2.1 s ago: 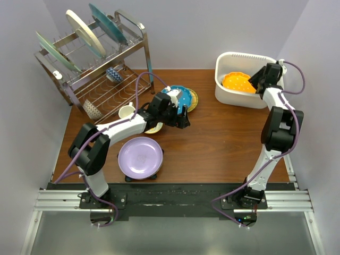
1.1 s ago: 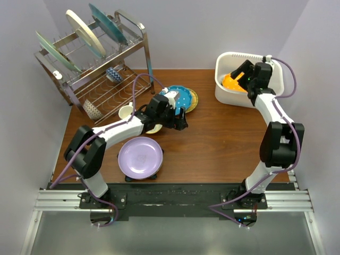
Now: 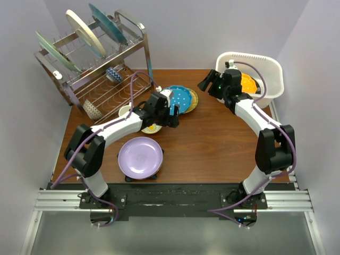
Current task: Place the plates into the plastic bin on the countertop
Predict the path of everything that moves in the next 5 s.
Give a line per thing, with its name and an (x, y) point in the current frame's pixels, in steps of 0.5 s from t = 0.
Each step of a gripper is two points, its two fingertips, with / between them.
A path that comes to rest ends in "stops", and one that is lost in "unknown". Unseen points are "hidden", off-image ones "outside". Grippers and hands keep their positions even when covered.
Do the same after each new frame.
robot's left gripper: (163, 121)/(178, 123) (162, 121)/(178, 124) (160, 120)/(176, 123) (160, 120)/(176, 123) (159, 121)/(175, 124) (158, 120)/(174, 123) stops
robot's right gripper: (199, 85)/(209, 90) (192, 96)/(201, 100) (189, 99)/(197, 102) (187, 98)/(193, 101) (185, 101)/(189, 103) (186, 100)/(187, 100) (185, 100)/(187, 100) (188, 100)/(190, 101) (194, 100)/(196, 101) (196, 98)/(198, 99) (197, 99)/(199, 100)

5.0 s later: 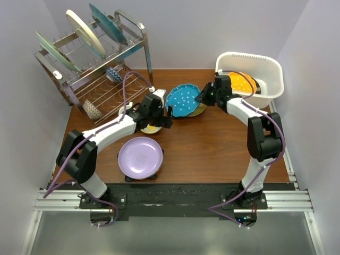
blue polka dot plate: (183, 100) (185, 96) (190, 90) (197, 85) (199, 82) (208, 77) (216, 76) (222, 76) (228, 76) (232, 77) (238, 76)
robot's right gripper: (197, 99)/(199, 100) (199, 95)/(201, 96) (204, 89)/(205, 90) (212, 86)/(213, 88) (213, 84)/(215, 86) (223, 80)/(224, 82) (229, 81)/(231, 83) (235, 81)/(236, 83) (241, 82)/(242, 84) (245, 83)/(246, 86) (251, 84)/(252, 86)

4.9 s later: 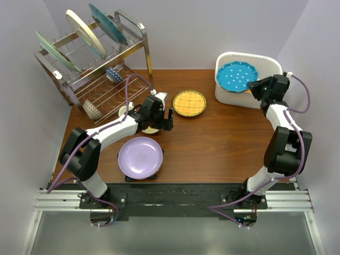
blue polka dot plate: (237, 76) (244, 76) (245, 76) (245, 74) (242, 76) (240, 78) (239, 79) (237, 80) stops
robot's right gripper: (250, 84)/(251, 86) (256, 84)/(257, 87) (255, 84)/(256, 87) (255, 81)/(256, 83) (254, 80)/(255, 82) (250, 83)/(252, 85) (250, 83)/(251, 85) (246, 83)/(249, 86) (248, 84)/(251, 89) (247, 82)/(254, 91) (255, 68)/(263, 79)

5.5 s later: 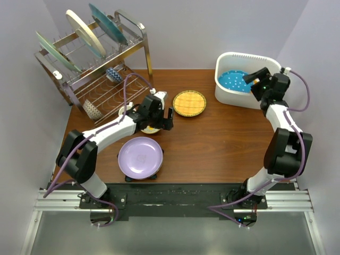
purple plate: (140, 158) (140, 158) (140, 158) (140, 158) (140, 158) (140, 158) (140, 158) (139, 157) (138, 156) (144, 148) (152, 140)
robot's left gripper: (156, 123)/(172, 126) (150, 120)/(167, 122) (136, 116)/(153, 115) (133, 114)/(148, 112) (134, 115)/(149, 113) (135, 115)/(149, 113) (134, 117)/(149, 115) (134, 120)/(148, 118) (129, 120)/(145, 118) (133, 121)/(147, 119) (136, 122)/(150, 120)
robot's right gripper: (244, 77)/(251, 88) (200, 92)/(211, 98) (187, 122)/(198, 125) (170, 134)/(178, 133) (161, 142)/(165, 141) (160, 148)/(163, 147) (158, 149)/(160, 148) (158, 146)/(158, 146) (156, 144)/(156, 144) (160, 138)/(160, 138) (174, 128)/(174, 128)

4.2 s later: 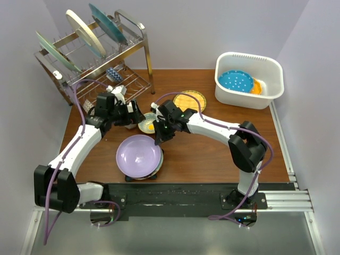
purple plate: (138, 156) (148, 144) (156, 138) (162, 133) (168, 131) (174, 127) (177, 120) (189, 105) (202, 93) (214, 82) (228, 75)
robot's left gripper: (129, 120)/(145, 118) (136, 122)/(150, 120) (134, 120)/(148, 118) (128, 118)/(144, 116) (134, 117)/(148, 115) (137, 115)/(151, 114) (133, 117)/(147, 115) (142, 119)/(155, 118) (153, 120)/(166, 121) (149, 119)/(163, 119) (150, 122)/(164, 122)
robot's right gripper: (156, 143)/(156, 143) (167, 134)/(168, 134) (176, 131)/(176, 131) (181, 127)/(181, 127) (189, 126)/(189, 126) (195, 123)/(195, 123) (197, 119)/(197, 119) (209, 107)/(209, 107) (221, 99)/(221, 99) (233, 90)/(233, 90) (246, 85)/(246, 85)

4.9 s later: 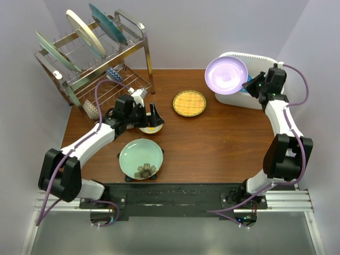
purple plate: (226, 75) (238, 73) (244, 73) (243, 75) (241, 76) (239, 77) (237, 79) stops
robot's right gripper: (244, 85)/(244, 85) (256, 85)/(256, 85) (260, 83)/(260, 84) (258, 86)/(258, 86) (254, 85)/(255, 86) (253, 85)/(254, 86) (251, 82)/(254, 86) (250, 80)/(255, 86) (244, 77)/(250, 84) (201, 83)/(209, 87) (177, 115)/(185, 117)

